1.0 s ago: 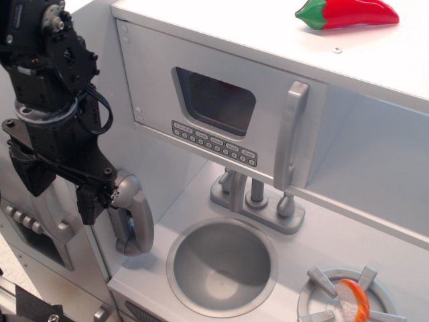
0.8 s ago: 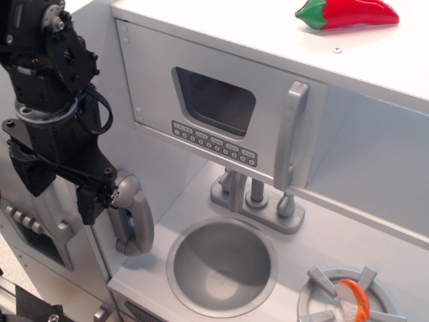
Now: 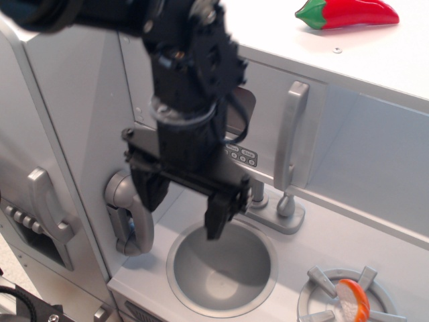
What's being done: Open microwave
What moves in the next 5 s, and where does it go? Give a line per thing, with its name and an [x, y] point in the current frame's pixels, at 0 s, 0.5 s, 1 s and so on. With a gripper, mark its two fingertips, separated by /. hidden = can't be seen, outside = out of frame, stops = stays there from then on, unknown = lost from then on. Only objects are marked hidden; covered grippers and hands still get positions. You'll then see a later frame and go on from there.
microwave door with handle: [219, 105] [219, 105] [219, 105] [219, 105] [219, 105] [204, 122] [200, 125] [200, 125] [200, 125] [197, 127] [179, 137]
black robot gripper: [151, 211]/[212, 240] [205, 163]/[270, 183] [238, 142]/[303, 158] [257, 138]/[313, 151] [274, 138]/[298, 143] [232, 166]/[255, 175] [162, 197]/[210, 227] [220, 227]/[289, 267] [340, 209]/[421, 239] [320, 170]/[391, 195] [236, 161]/[290, 193]

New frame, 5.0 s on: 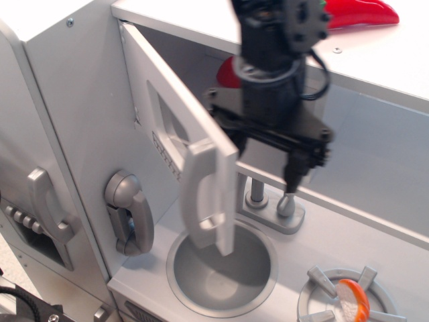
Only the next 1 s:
microwave door with handle: [179, 137] [130, 144] [82, 150]
black robot gripper: [236, 161]/[290, 193] [162, 172]/[212, 205] [88, 184]/[135, 216]

